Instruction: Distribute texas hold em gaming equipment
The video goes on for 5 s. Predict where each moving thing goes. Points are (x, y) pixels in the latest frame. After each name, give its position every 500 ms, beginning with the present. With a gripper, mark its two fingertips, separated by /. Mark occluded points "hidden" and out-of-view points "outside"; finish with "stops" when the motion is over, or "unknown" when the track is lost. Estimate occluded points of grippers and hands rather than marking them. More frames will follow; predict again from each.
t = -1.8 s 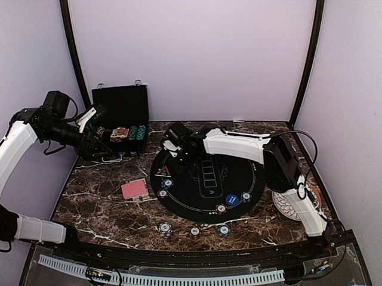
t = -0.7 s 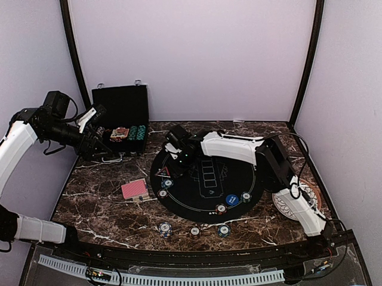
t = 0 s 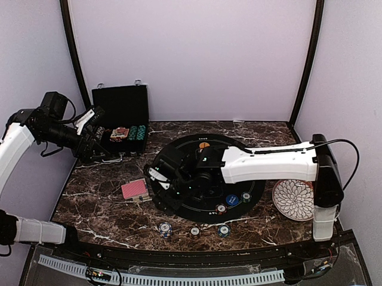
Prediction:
right gripper: (157, 206)/(172, 214) (152, 226)/(169, 235) (152, 229)/(171, 237) (153, 232)/(172, 240) (154, 232)/(173, 239) (155, 232)/(173, 238) (156, 231)/(173, 236) stops

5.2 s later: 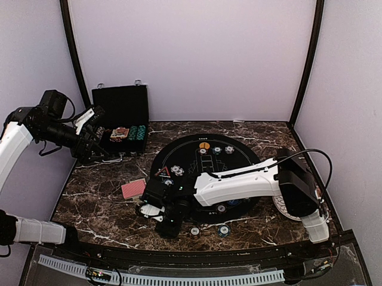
left gripper: (109, 155)/(100, 161) (109, 155)/(100, 161) (109, 155)/(100, 162) (110, 157)/(100, 163) (110, 159)/(100, 165) (111, 161)/(100, 166) (112, 165)/(101, 169) (112, 171)/(101, 174) (112, 176)/(101, 179) stops
right gripper: (158, 232)/(173, 237) (159, 232)/(173, 237) (167, 221)/(181, 226) (184, 200)/(195, 206) (205, 195)/(216, 200) (204, 200)/(214, 206) (203, 203)/(214, 208) (201, 201)/(214, 207) (196, 189)/(210, 196) (196, 191)/(207, 197) (196, 195)/(204, 200)

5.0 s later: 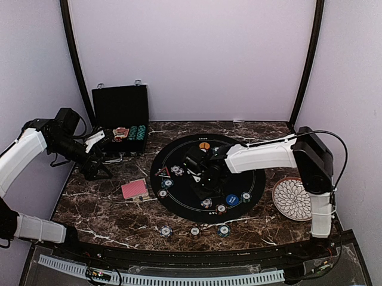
left gripper: (112, 176)/(101, 179) (112, 175)/(101, 178) (113, 174)/(101, 177) (113, 173)/(101, 176) (116, 178)/(104, 180) (121, 186)/(113, 190) (127, 190)/(123, 197) (133, 186)/(126, 200) (138, 181)/(130, 202) (140, 180)/(132, 200) (140, 179)/(133, 200)
right gripper: (196, 195)/(204, 200) (198, 197)/(205, 202) (199, 200)/(206, 204) (200, 203)/(207, 207) (196, 192)/(203, 197) (191, 180)/(197, 186) (189, 177)/(195, 184) (191, 177)/(196, 184) (193, 176)/(198, 184) (192, 175)/(198, 183) (193, 173)/(200, 181)

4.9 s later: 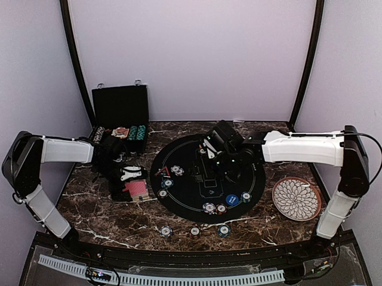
red-backed card deck: (134, 189) (134, 189) (135, 188) (137, 186) (136, 185) (138, 177) (143, 165) (147, 165) (150, 162) (152, 161) (157, 158)
left gripper: (140, 179)/(133, 200) (140, 181)/(133, 200) (140, 180)/(133, 198) (140, 179)/(133, 195) (139, 178)/(132, 194) (139, 168)/(134, 186) (143, 155)/(139, 176) (146, 155)/(143, 176) (148, 152)/(146, 174) (150, 151)/(148, 173) (150, 148)/(150, 167)
right gripper: (193, 173)/(199, 181) (193, 173)/(201, 182) (193, 175)/(201, 184) (193, 175)/(202, 185) (193, 174)/(202, 183) (181, 169)/(187, 178) (163, 163)/(165, 172) (155, 157)/(161, 170) (153, 158)/(157, 168) (153, 157)/(157, 166) (158, 156)/(160, 161)

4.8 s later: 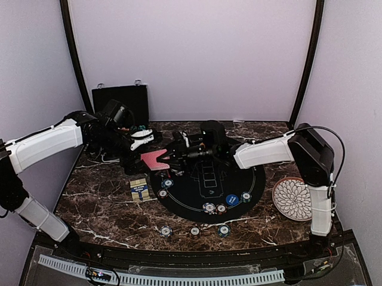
red-backed card deck: (155, 160) (161, 154) (160, 154) (160, 154) (160, 156) (160, 158) (159, 158) (159, 160) (159, 164) stops
left gripper: (150, 148)/(149, 172) (150, 147)/(152, 159) (151, 149)/(155, 158) (154, 148)/(157, 161) (161, 146)/(160, 171) (162, 149)/(162, 172) (162, 150)/(162, 172) (162, 150)/(162, 173) (162, 153)/(161, 177) (164, 154)/(162, 176) (166, 154)/(164, 175)
right gripper: (156, 159)/(159, 163) (162, 152)/(163, 157) (162, 152)/(164, 157) (161, 153)/(163, 157) (161, 154)/(163, 159) (160, 155)/(162, 160) (159, 155)/(161, 160) (159, 157)/(161, 162) (160, 163)/(162, 167) (159, 162)/(161, 167) (158, 161)/(160, 166)

